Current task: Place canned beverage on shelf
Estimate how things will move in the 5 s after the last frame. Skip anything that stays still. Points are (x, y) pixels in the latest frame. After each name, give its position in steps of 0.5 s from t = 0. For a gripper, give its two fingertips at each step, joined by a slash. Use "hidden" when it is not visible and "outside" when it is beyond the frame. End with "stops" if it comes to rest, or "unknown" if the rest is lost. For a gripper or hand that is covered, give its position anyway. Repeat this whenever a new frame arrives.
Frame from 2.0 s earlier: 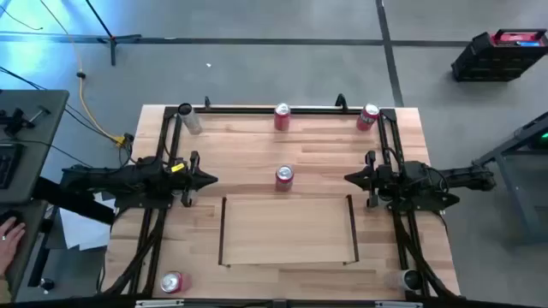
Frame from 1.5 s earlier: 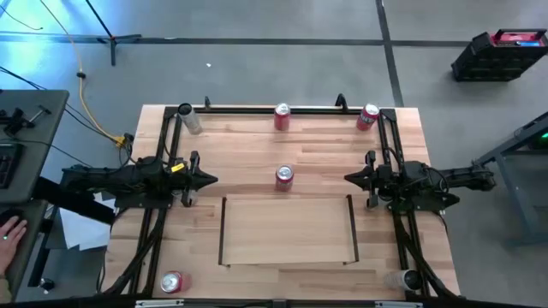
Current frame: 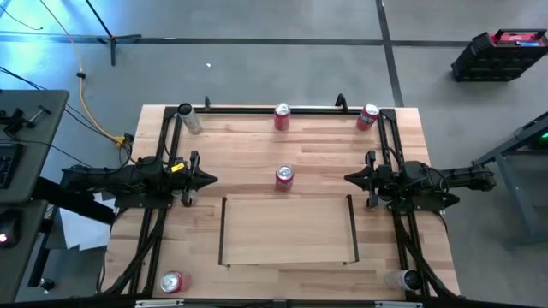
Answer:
robot's left gripper: (218, 179)/(218, 180) (216, 177)/(216, 177) (212, 173)/(212, 173) (206, 168)/(206, 168) (210, 168)/(209, 171) (210, 163)/(209, 175) (211, 164)/(208, 178) (217, 173)/(214, 186) stops
robot's right gripper: (344, 177)/(344, 177) (344, 177)/(344, 177) (348, 160)/(348, 159) (357, 149)/(357, 149) (347, 122)/(361, 112) (356, 110)/(376, 103) (362, 108)/(382, 108) (358, 105)/(377, 109) (363, 105)/(381, 110) (363, 109)/(380, 115) (363, 108)/(381, 114)

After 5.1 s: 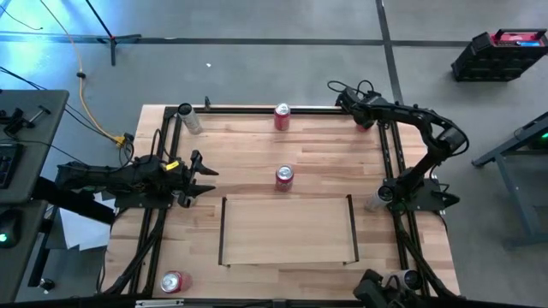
red soda can: (367, 118) (367, 118) (362, 122) (352, 133) (334, 150) (310, 187) (305, 201) (314, 203) (338, 206) (339, 206) (333, 206)
robot's left gripper: (219, 175)/(216, 187) (219, 175)/(216, 188) (219, 175)/(216, 188) (219, 174)/(216, 187) (218, 174)/(216, 186) (219, 175)/(216, 187) (219, 176)/(217, 187) (219, 176)/(216, 187) (216, 170)/(211, 180) (215, 165)/(211, 176) (215, 165)/(211, 176)
robot's right gripper: (364, 108)/(381, 115) (364, 110)/(380, 114) (358, 112)/(374, 115) (346, 124)/(363, 122) (323, 149)/(341, 147) (295, 192)/(314, 189) (294, 201)/(312, 193) (306, 192)/(321, 179) (340, 200)/(353, 187) (322, 214)/(335, 198) (321, 211)/(334, 195)

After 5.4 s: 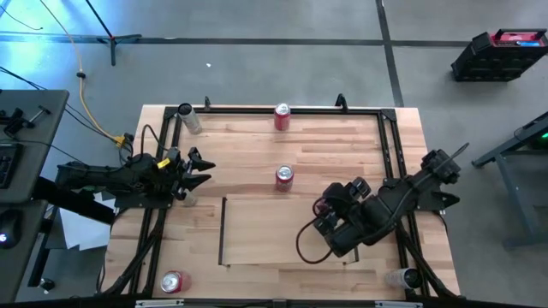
robot's right gripper: (318, 204)/(332, 190) (316, 204)/(331, 190) (316, 206)/(330, 192) (317, 205)/(333, 188) (315, 211)/(327, 189) (326, 217)/(325, 189) (329, 219)/(318, 192) (328, 214)/(316, 189) (334, 211)/(323, 186) (335, 211)/(324, 188) (334, 217)/(321, 194)

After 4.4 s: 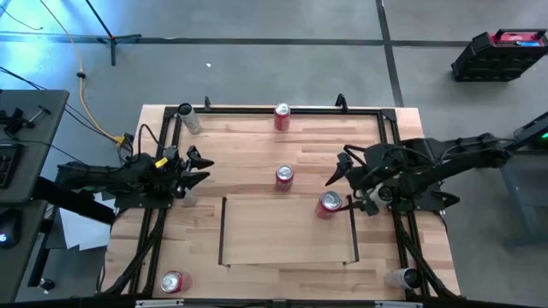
robot's right gripper: (336, 210)/(325, 186) (335, 216)/(322, 194) (331, 218)/(319, 196) (329, 213)/(323, 194) (332, 212)/(334, 193) (329, 209)/(333, 191) stops

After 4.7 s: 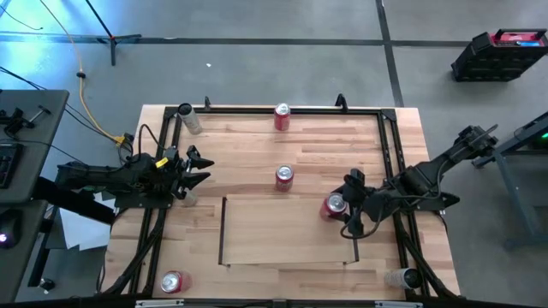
robot's right gripper: (328, 215)/(330, 194) (328, 216)/(330, 193) (327, 212)/(329, 187) (316, 186)/(321, 160) (280, 153)/(291, 132) (265, 125)/(282, 115) (267, 113)/(286, 109) (269, 110)/(289, 107) (271, 110)/(290, 107) stops

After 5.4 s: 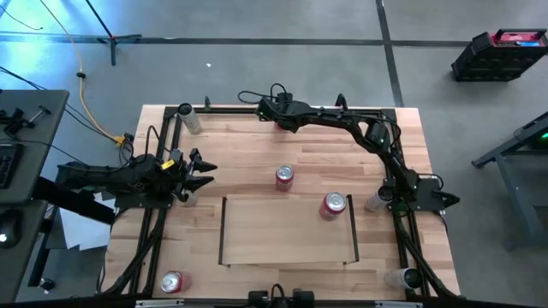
red soda can: (282, 117) (278, 114) (268, 117) (259, 157) (281, 233) (314, 246) (335, 257) (337, 248) (335, 247) (332, 244) (336, 243)
robot's left gripper: (217, 168)/(214, 178) (218, 169)/(214, 178) (219, 170)/(216, 179) (219, 171)/(216, 179) (219, 171)/(216, 179) (219, 172)/(215, 178) (207, 173)/(198, 181) (212, 169)/(206, 178) stops
robot's right gripper: (274, 110)/(290, 111) (271, 107)/(285, 106) (256, 112)/(270, 103) (251, 164)/(257, 146) (278, 246)/(272, 224) (319, 259)/(305, 240) (343, 270)/(323, 255) (348, 257)/(328, 244) (343, 257)/(323, 246) (342, 252)/(323, 241) (344, 251)/(325, 240)

